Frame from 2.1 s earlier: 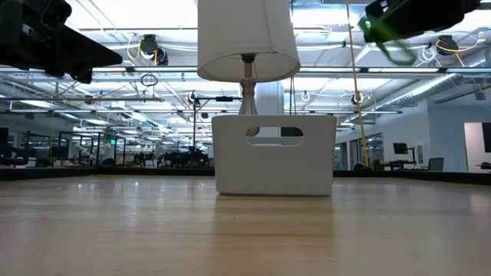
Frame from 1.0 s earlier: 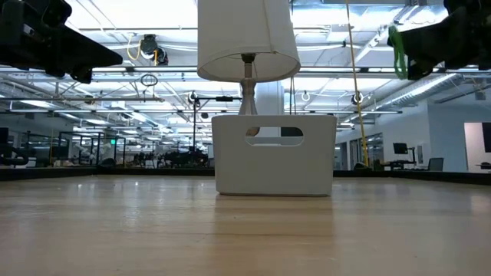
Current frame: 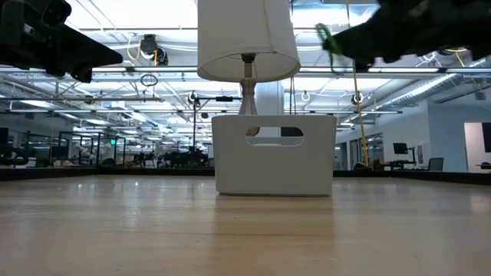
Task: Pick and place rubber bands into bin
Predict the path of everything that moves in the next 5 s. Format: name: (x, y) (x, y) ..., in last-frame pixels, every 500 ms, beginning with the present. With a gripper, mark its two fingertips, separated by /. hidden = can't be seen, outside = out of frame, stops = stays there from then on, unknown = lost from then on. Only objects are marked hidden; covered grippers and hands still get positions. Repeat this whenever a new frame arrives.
robot's right gripper: (326, 45)/(326, 45) (280, 87)/(280, 87) (284, 93)/(280, 97) (312, 50)/(311, 51) (412, 40)/(412, 40) outside outside outside outside outside outside

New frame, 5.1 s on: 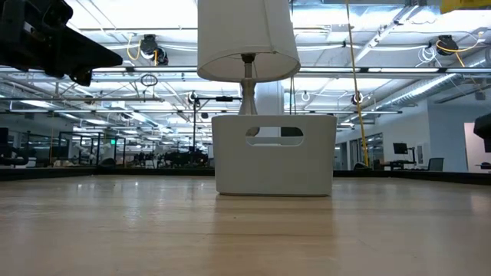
green rubber band: hidden hidden hidden hidden hidden hidden (478, 68) (438, 71) (393, 87) (319, 68) (281, 108)
robot's right gripper: outside outside outside outside outside outside (469, 78)/(469, 78) (414, 71)/(414, 71) (386, 60)/(386, 60) (319, 60)/(319, 60) (294, 109)/(294, 109)

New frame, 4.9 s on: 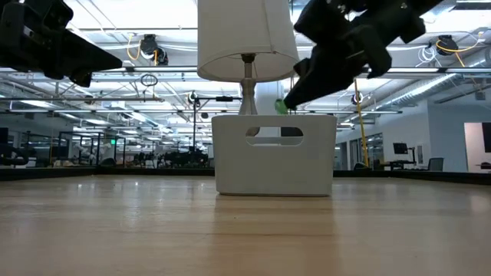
robot's right gripper: (294, 102)/(294, 102) (299, 112)/(293, 113) (307, 75)/(301, 77) (368, 55)/(368, 55) (414, 76)/(414, 76) (419, 102)/(419, 102) outside outside outside outside outside

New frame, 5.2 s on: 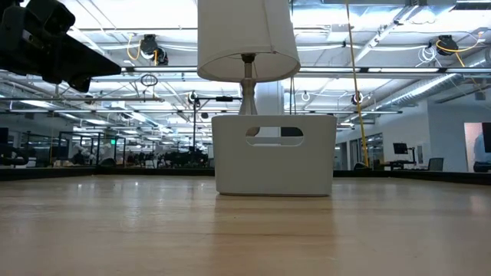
green rubber band: hidden (486, 48) (477, 54) (432, 62) (368, 71) (306, 98) hidden hidden hidden hidden hidden
robot's left gripper: (120, 70)/(119, 68) (120, 70)/(119, 68) (120, 70)/(119, 68) (120, 70)/(119, 68) (120, 70)/(119, 68) (120, 70)/(118, 69) (120, 71)/(118, 70) (120, 73)/(118, 72) (119, 75)/(118, 74) (125, 90)/(125, 90) (126, 64)/(126, 64)
robot's right gripper: outside outside (455, 53)/(455, 53) (416, 67)/(416, 67) (348, 58)/(348, 58) (297, 82)/(297, 82) (293, 102)/(290, 103) (301, 81)/(296, 83) (327, 53)/(327, 53) (365, 58)/(365, 58) (365, 45)/(365, 45)

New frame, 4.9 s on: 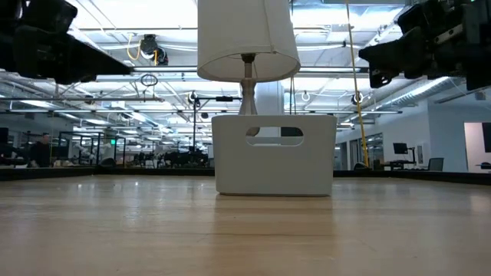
robot's left gripper: (130, 71)/(130, 71) (111, 43)/(111, 43) (116, 51)/(116, 51) (121, 61)/(121, 61) (122, 78)/(122, 78) (118, 90)/(118, 90) (116, 94)/(115, 94) (117, 91)/(116, 90) stops
robot's right gripper: (363, 48)/(363, 48) (379, 43)/(379, 43) (383, 56)/(383, 56) (380, 74)/(380, 74) (381, 89)/(381, 89) (378, 94)/(378, 94) (374, 96)/(374, 96) stops

